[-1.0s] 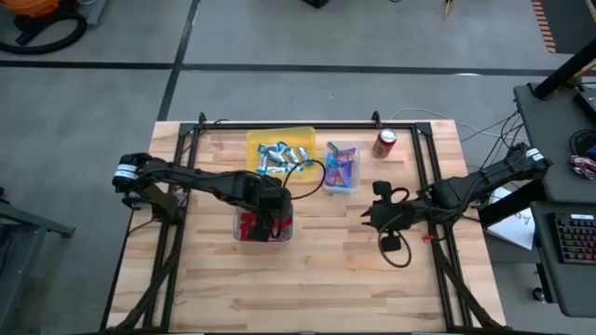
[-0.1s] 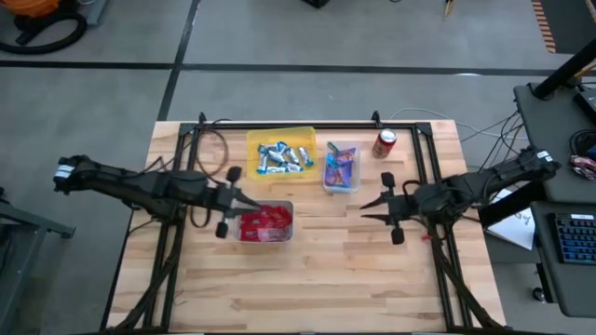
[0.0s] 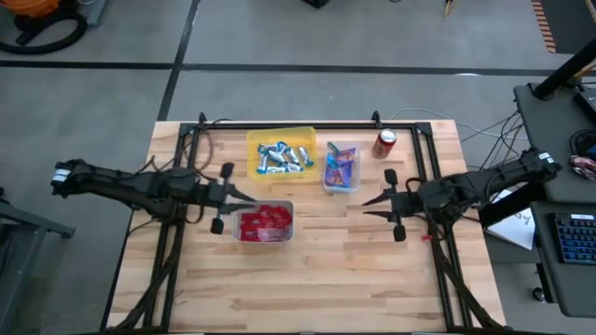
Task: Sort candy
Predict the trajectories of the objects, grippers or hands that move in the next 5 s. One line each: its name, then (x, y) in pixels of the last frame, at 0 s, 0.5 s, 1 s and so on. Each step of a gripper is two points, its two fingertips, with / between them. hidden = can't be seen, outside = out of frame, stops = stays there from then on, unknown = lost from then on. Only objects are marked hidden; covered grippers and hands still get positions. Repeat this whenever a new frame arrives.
robot's left gripper: (257, 203)/(257, 206) (241, 194)/(241, 196) (233, 195)/(233, 198) (235, 196)/(235, 199) (238, 191)/(238, 193) stops
robot's right gripper: (362, 213)/(362, 207) (368, 204)/(368, 199) (381, 199)/(381, 194) (383, 199)/(383, 196) (376, 199)/(376, 196) (376, 196)/(376, 193) (377, 183)/(378, 181) (375, 199)/(375, 195) stops

